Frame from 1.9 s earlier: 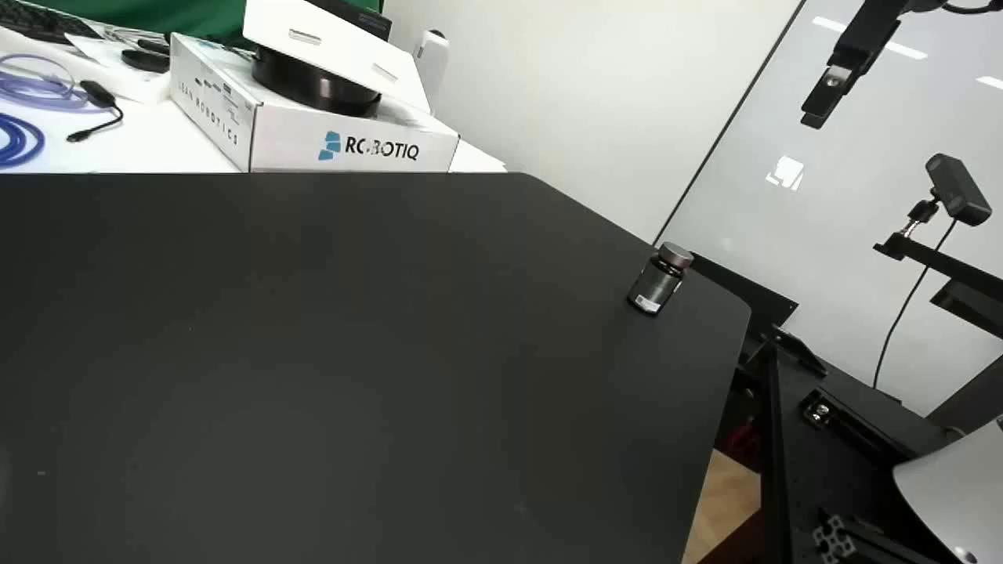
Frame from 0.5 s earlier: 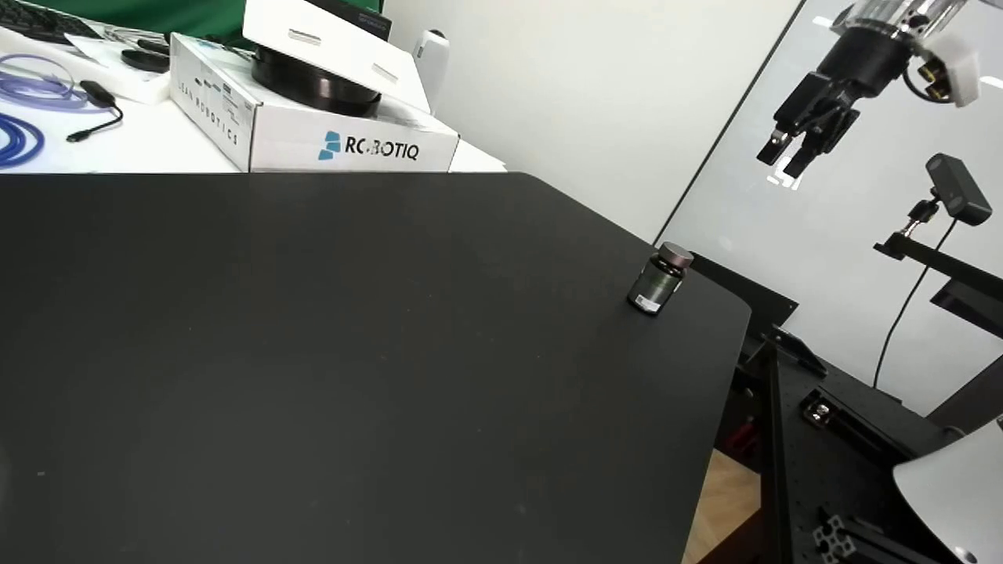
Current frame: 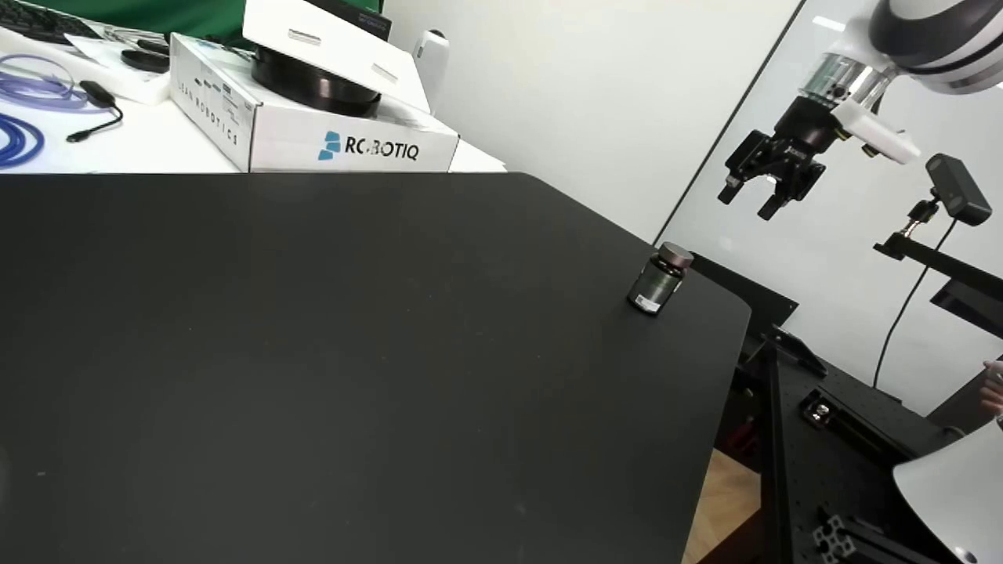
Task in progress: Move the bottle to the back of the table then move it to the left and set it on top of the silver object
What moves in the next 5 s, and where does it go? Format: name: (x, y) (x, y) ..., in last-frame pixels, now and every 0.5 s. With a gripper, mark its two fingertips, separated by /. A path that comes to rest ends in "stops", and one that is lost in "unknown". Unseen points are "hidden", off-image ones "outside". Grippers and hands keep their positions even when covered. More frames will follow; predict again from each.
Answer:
dark bottle with metallic cap: (660, 279) (660, 279) (660, 279) (660, 279) (660, 279) (660, 279) (660, 279) (658, 278) (649, 265) (635, 232) (600, 184)
gripper: (759, 215)/(723, 201) (727, 231)/(682, 213) (704, 247)/(654, 229) (699, 248)/(649, 229) (699, 248)/(649, 228) (696, 250)/(647, 230) (703, 259)/(654, 239) (690, 267)/(649, 249) (675, 258)/(645, 244) (662, 219)/(632, 204) (629, 167)/(597, 153)

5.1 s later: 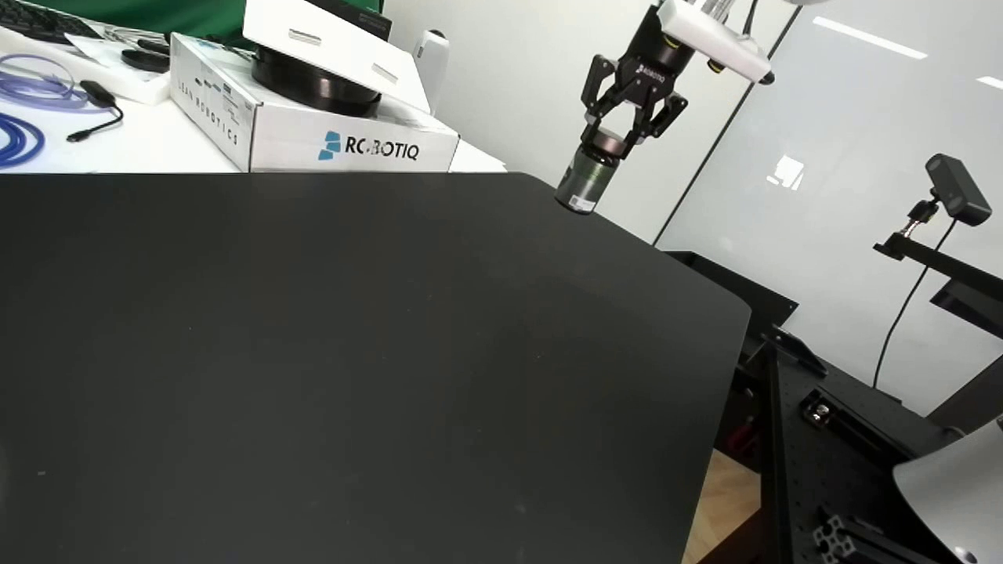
dark bottle with metallic cap: (591, 171) (574, 155) (572, 154) (526, 148) (472, 145) (440, 155) (431, 177) (423, 186) stops
gripper: (618, 155)/(586, 142) (595, 129)/(566, 123) (593, 129)/(565, 123) (560, 123)/(531, 118) (482, 118)/(451, 115) (457, 132)/(428, 133) (449, 154)/(423, 155) (441, 165)/(415, 165) (448, 157)/(407, 155) (452, 139)/(410, 135) (453, 140)/(411, 137)

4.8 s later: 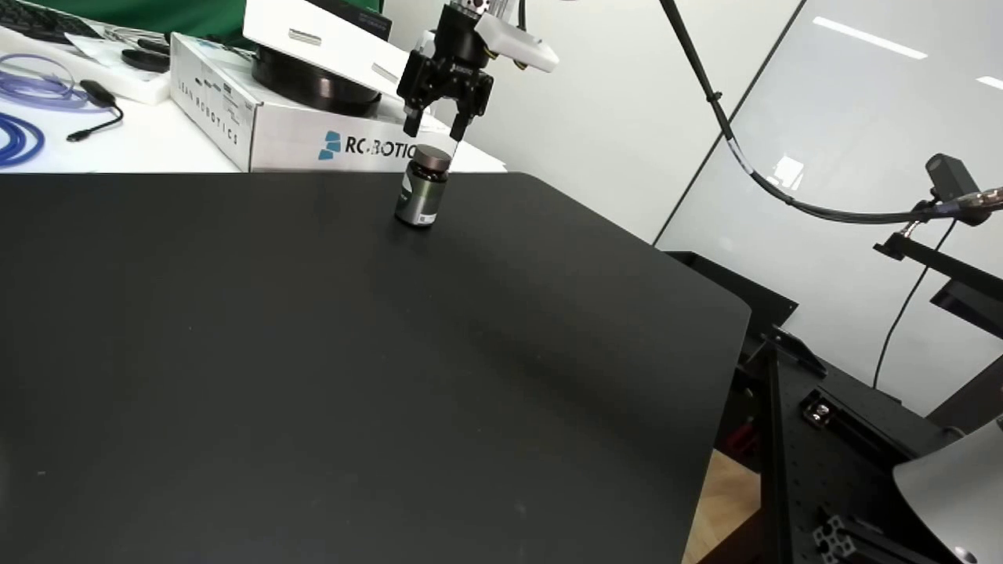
dark bottle with metallic cap: (423, 186) (423, 186) (423, 186) (423, 186) (420, 183) (400, 148) (369, 106) (273, 157) (144, 298) (52, 378) (9, 374)
gripper: (453, 138)/(411, 135) (453, 144)/(412, 142) (452, 151)/(411, 150) (444, 157)/(404, 156) (433, 158)/(406, 158) (422, 119)/(393, 116) (391, 65)/(356, 59) (293, 67)/(234, 72) (163, 231)/(45, 308) (5, 261)/outside outside

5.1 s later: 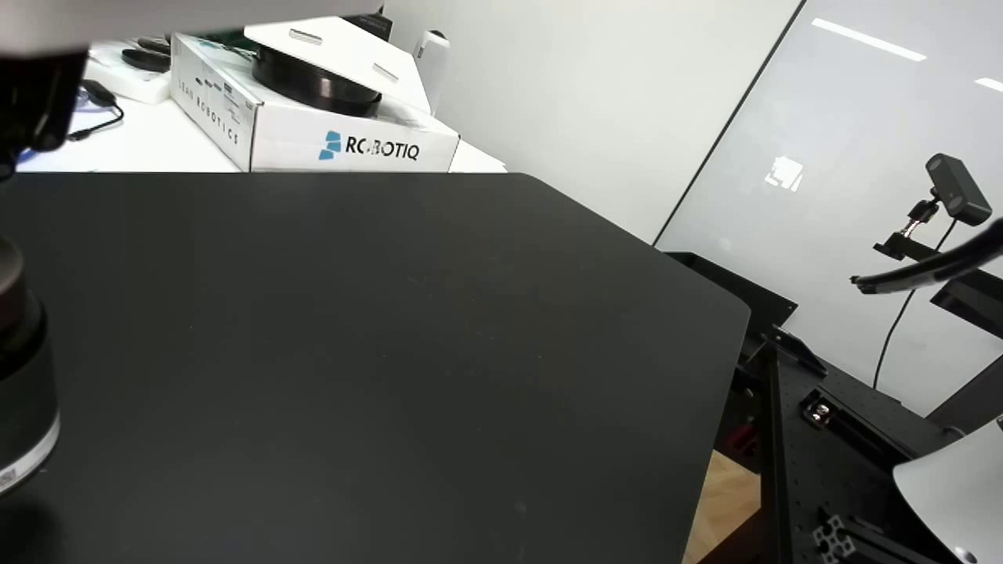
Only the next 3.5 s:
dark bottle with metallic cap: (3, 373) (25, 391) (27, 397) (23, 355) (8, 334) hidden hidden hidden
gripper: outside (12, 280)/outside (15, 287)/outside (20, 257)/outside outside outside outside outside

